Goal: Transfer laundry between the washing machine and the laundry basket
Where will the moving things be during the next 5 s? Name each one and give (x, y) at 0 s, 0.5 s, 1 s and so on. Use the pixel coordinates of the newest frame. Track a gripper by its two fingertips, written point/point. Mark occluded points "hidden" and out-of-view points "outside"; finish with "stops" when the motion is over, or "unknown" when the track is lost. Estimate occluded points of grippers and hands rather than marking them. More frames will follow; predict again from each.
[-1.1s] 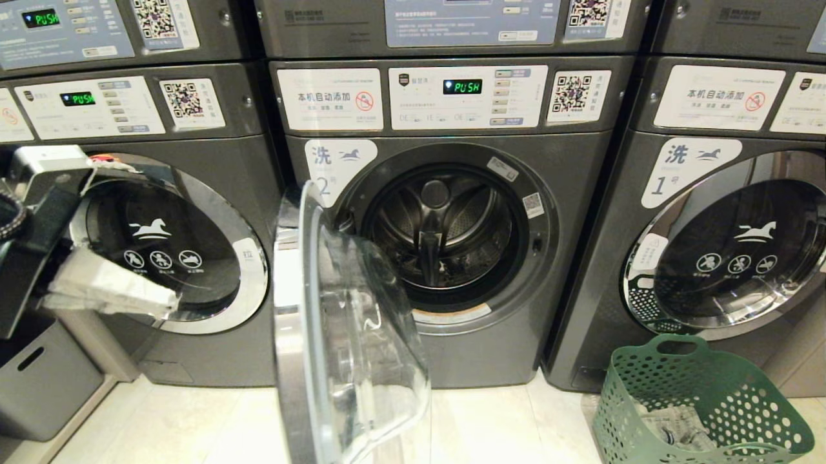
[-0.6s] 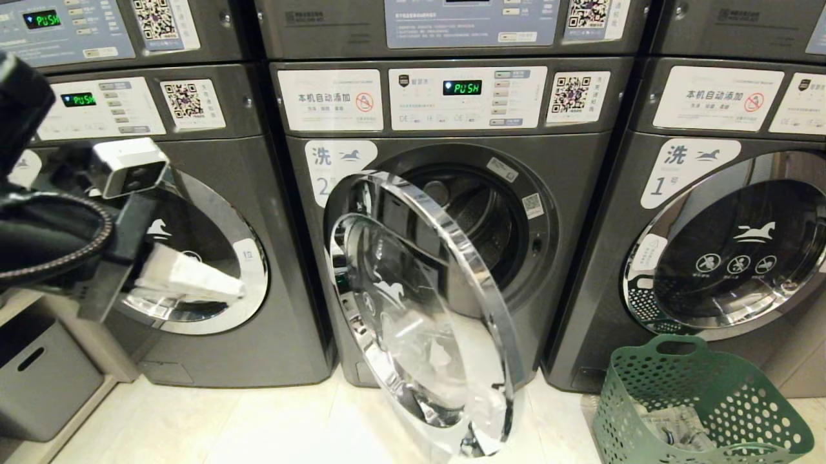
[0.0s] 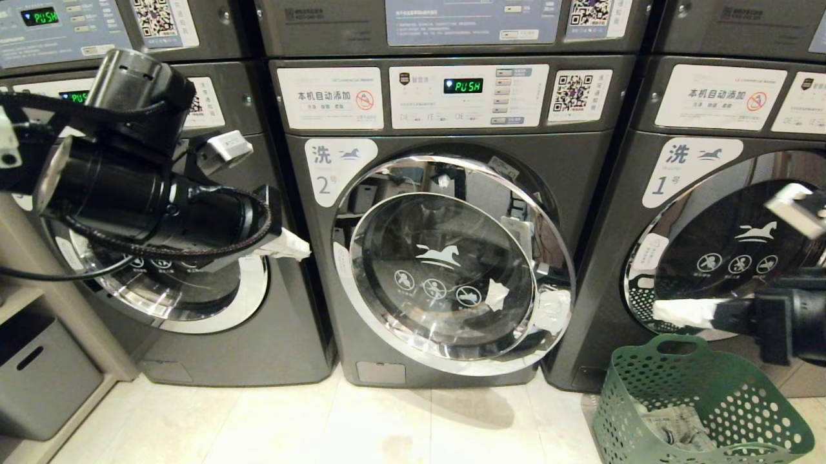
round chrome-rimmed washing machine door: (452, 264) (451, 255) (450, 253) (450, 249) (448, 246) stops
left gripper: (310, 246)/(307, 254) (266, 160)/(265, 168) (261, 147)/(261, 155) (260, 163)/(260, 171) (261, 177)/(261, 185) (262, 185)/(262, 192) (261, 186)/(261, 194) (265, 189)/(265, 197) (262, 197)/(262, 205) (232, 222)/(231, 230) (215, 305)/(214, 313)
right gripper: (654, 314)/(656, 305) (551, 317)/(552, 309) (525, 314)/(526, 306) (522, 303)/(523, 296) (521, 293)/(523, 285) (521, 283)/(522, 276) (520, 276)/(521, 268) (520, 273)/(521, 265) (529, 282)/(530, 274) (562, 303)/(563, 297) (643, 404)/(647, 398)

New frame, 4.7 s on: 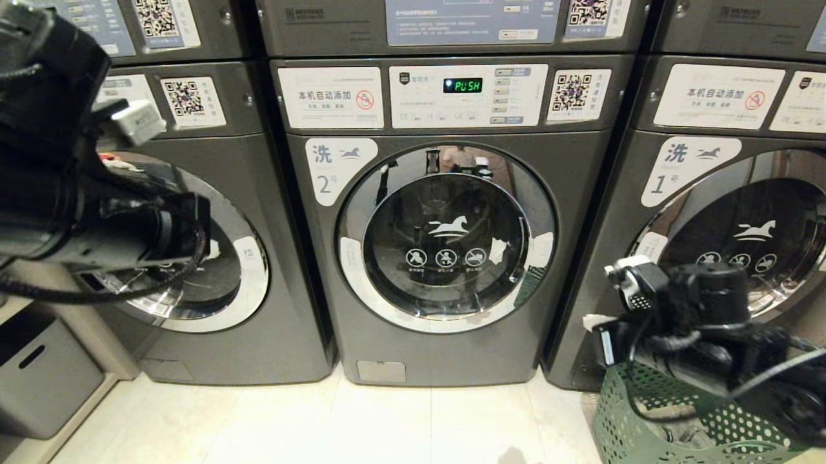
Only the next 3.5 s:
left gripper: (217, 245)/(216, 253) (214, 349)/(213, 358) outside outside outside outside outside outside
right gripper: (583, 325)/(585, 317) (688, 463)/(693, 459) outside outside outside outside outside outside

